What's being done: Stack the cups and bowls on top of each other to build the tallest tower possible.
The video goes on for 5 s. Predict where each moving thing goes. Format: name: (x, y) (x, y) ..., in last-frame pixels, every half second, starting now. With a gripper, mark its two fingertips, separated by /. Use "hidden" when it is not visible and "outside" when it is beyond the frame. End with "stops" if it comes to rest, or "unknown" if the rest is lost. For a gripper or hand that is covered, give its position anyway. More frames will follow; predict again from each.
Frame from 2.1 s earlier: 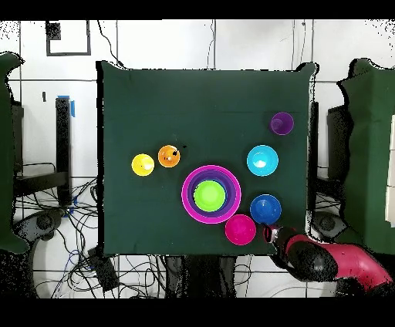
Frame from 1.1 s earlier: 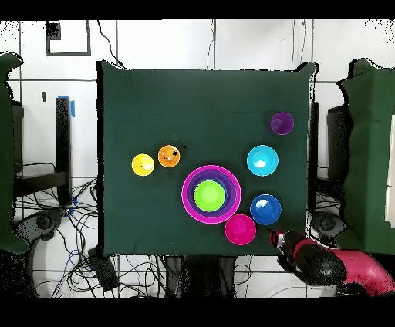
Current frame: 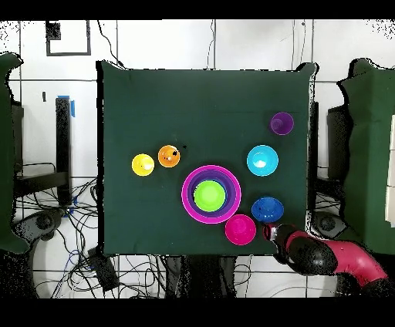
gripper: (263, 221)/(273, 222) (262, 222)/(272, 222) (263, 222)/(273, 222) (265, 222)/(275, 222) (271, 222)/(281, 222) (285, 219)/(296, 220) (288, 215)/(299, 216) (278, 210)/(290, 210) (275, 208)/(286, 208) (267, 207)/(278, 207) (262, 205)/(272, 205)

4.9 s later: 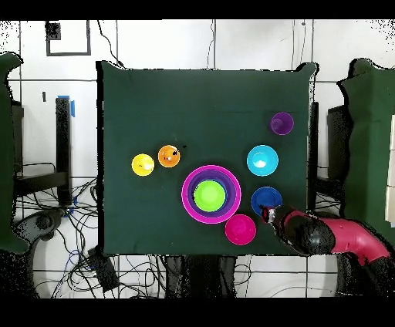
gripper: (262, 205)/(272, 205) (261, 202)/(271, 202) (265, 201)/(275, 202) (277, 205)/(289, 206) (286, 207)/(298, 209) (279, 207)/(291, 208) (277, 206)/(289, 207) (270, 208)/(282, 208) (265, 209)/(276, 209) (263, 207)/(274, 208) (265, 205)/(276, 206)

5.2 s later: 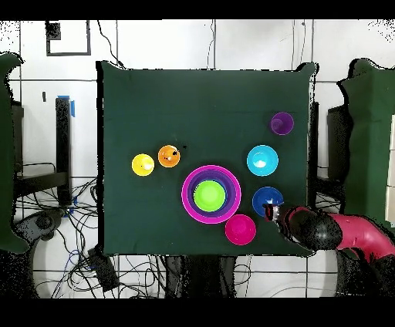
gripper: (266, 205)/(277, 205) (268, 202)/(279, 203) (266, 200)/(276, 200) (266, 199)/(276, 200) (266, 199)/(276, 200) (273, 199)/(284, 199) (281, 197)/(293, 198) (279, 197)/(290, 198) (274, 197)/(285, 198) (268, 198)/(278, 198) (266, 197)/(276, 198)

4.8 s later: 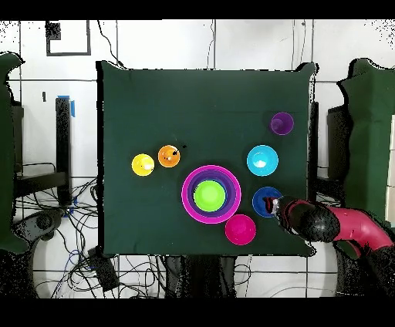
dark blue bowl: (268, 202) (270, 201) (272, 200) (273, 200) (273, 200) (273, 200) (273, 200) (276, 194) stops
gripper: (266, 198)/(276, 198) (269, 197)/(279, 197) (275, 198)/(285, 199) (278, 197)/(289, 198) (278, 197)/(289, 197) (278, 195)/(289, 196) (280, 191)/(291, 191) (285, 191)/(289, 191) (289, 191)/(289, 191) (289, 190)/(289, 190) (291, 194)/(291, 194)

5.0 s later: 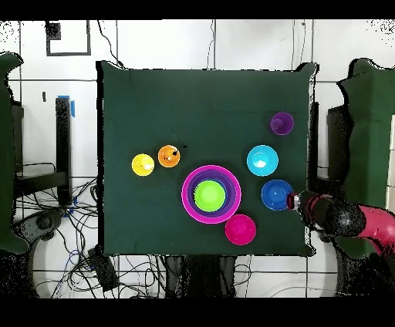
dark blue bowl: (278, 195) (281, 201) (284, 201) (285, 200) (281, 193) (273, 187) (265, 183) (260, 181) (255, 180) (248, 178) (239, 177)
gripper: (291, 194)/(291, 194) (296, 200)/(296, 200) (299, 202)/(299, 202) (301, 199)/(301, 199) (297, 192)/(297, 192) (290, 186)/(290, 186) (284, 182)/(284, 182) (277, 179)/(277, 179) (272, 178)/(272, 178) (265, 175)/(265, 175) (257, 174)/(257, 174)

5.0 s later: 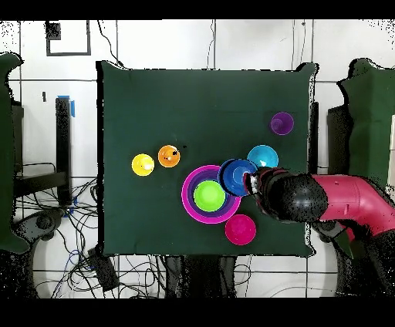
dark blue bowl: (239, 177) (234, 176) (230, 176) (225, 176) (218, 178) (213, 180) (212, 180) (208, 182) (208, 186) stops
gripper: (257, 174)/(257, 174) (250, 173)/(250, 173) (246, 173)/(246, 173) (241, 172)/(241, 172) (233, 175)/(233, 175) (229, 176)/(229, 176) (228, 176)/(228, 176) (223, 179)/(223, 179) (222, 183)/(222, 183) (224, 184)/(224, 184) (221, 185)/(221, 185)

